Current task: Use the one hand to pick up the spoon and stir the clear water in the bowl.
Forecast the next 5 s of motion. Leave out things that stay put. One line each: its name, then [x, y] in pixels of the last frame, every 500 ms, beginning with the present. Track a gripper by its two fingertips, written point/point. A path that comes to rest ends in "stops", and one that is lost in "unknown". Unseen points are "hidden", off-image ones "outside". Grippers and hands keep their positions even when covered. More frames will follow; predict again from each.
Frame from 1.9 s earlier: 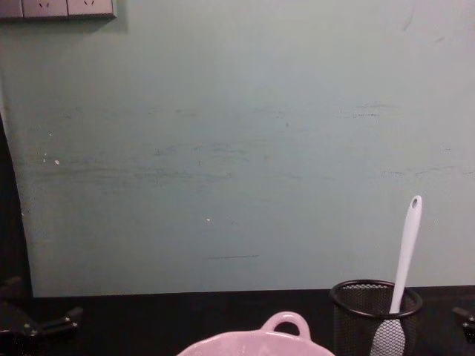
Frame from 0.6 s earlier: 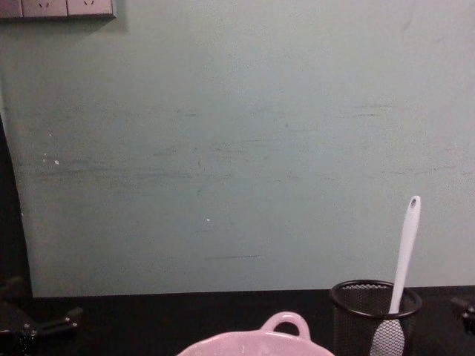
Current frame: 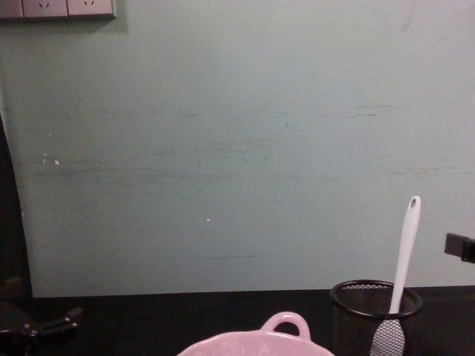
white silicone spatula: [398, 294] [398, 294] [398, 294] [398, 294] [398, 294] [398, 294] [398, 293] [399, 293] [402, 268] [409, 204] [362, 215]
robot's right gripper: [449, 243]/outside [413, 226]/[452, 245] [395, 218]/[433, 240] [387, 227]/[427, 243] [382, 224]/[422, 240] [387, 226]/[417, 238] [399, 230]/[409, 234] [403, 231]/[408, 234] [407, 209]/[412, 211] [421, 140]/[426, 143] [376, 97]/[381, 100]

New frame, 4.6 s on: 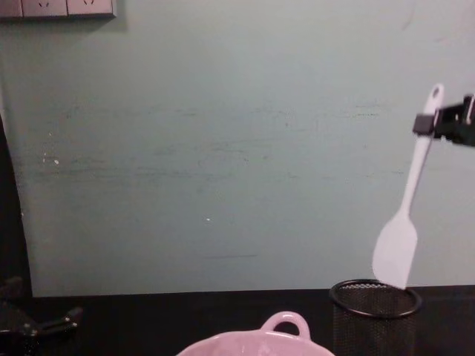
white silicone spatula: [410, 190] [350, 221] [290, 252] [242, 279] [243, 288] [230, 298] [243, 295] [266, 294] [245, 320] [204, 310] [233, 294]
robot's right gripper: [420, 126]/[425, 129] [360, 104]/[365, 108] [298, 160]/[302, 162] [240, 220]/[245, 219] [239, 227]/[244, 224] [222, 239]/[227, 236] [231, 236]/[236, 234] [257, 236]/[262, 233] [236, 261]/[242, 257] [200, 252]/[206, 249] [219, 228]/[225, 225]

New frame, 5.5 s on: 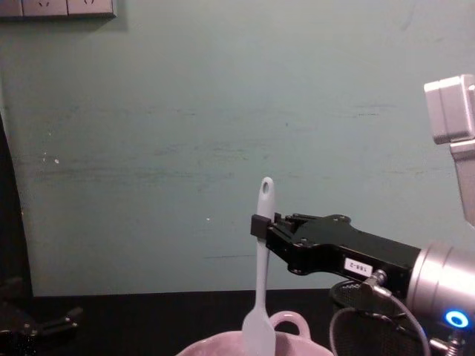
white silicone spatula: [261, 279] [276, 300] [240, 317] [226, 296] [256, 284] [270, 300] [245, 314] [236, 303] [251, 289] [251, 311] [251, 334]
robot's right gripper: [257, 222]/[263, 219] [269, 240]/[275, 237] [234, 254]/[239, 251] [215, 237]/[221, 234] [250, 225]/[255, 222] [272, 241]/[277, 238] [234, 258]/[240, 255] [211, 247]/[217, 244] [248, 227]/[254, 224] [269, 250]/[274, 247] [230, 279]/[236, 276]

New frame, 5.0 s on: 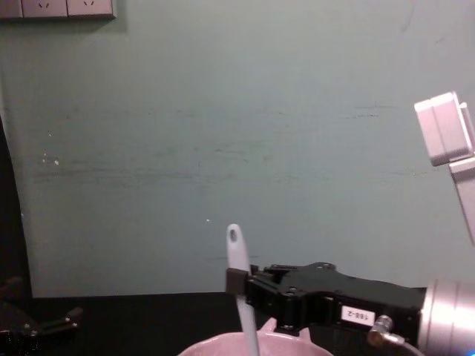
white silicone spatula: [251, 334] [237, 319] [243, 306] [267, 295] [274, 276] [285, 242] [314, 184] [350, 162] [368, 179] [385, 196] [401, 214]
robot's right gripper: [230, 279]/[236, 276] [199, 267]/[205, 264] [224, 242]/[230, 240] [255, 243]/[261, 241] [254, 212]/[259, 211] [270, 171]/[276, 170] [306, 116]/[312, 116] [349, 102]/[354, 103] [366, 128]/[372, 129] [389, 137]/[394, 139] [409, 153]/[415, 155]

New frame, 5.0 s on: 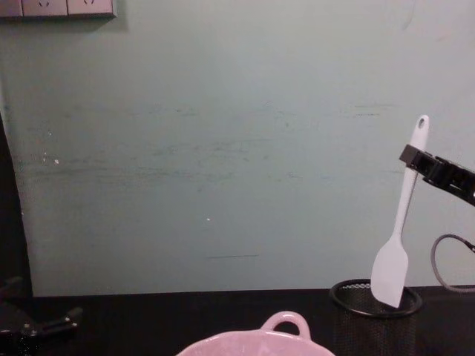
white silicone spatula: [401, 214] [405, 232] [400, 256] [396, 274] [394, 283] [394, 289] stops
robot's right gripper: [409, 153]/[415, 155] [419, 172]/[425, 174] [413, 196]/[419, 199] [408, 214]/[414, 216] [405, 223]/[411, 226] [406, 225]/[411, 228] [397, 221]/[415, 229] [387, 217]/[424, 233] [398, 225]/[443, 240] [439, 232]/outside outside

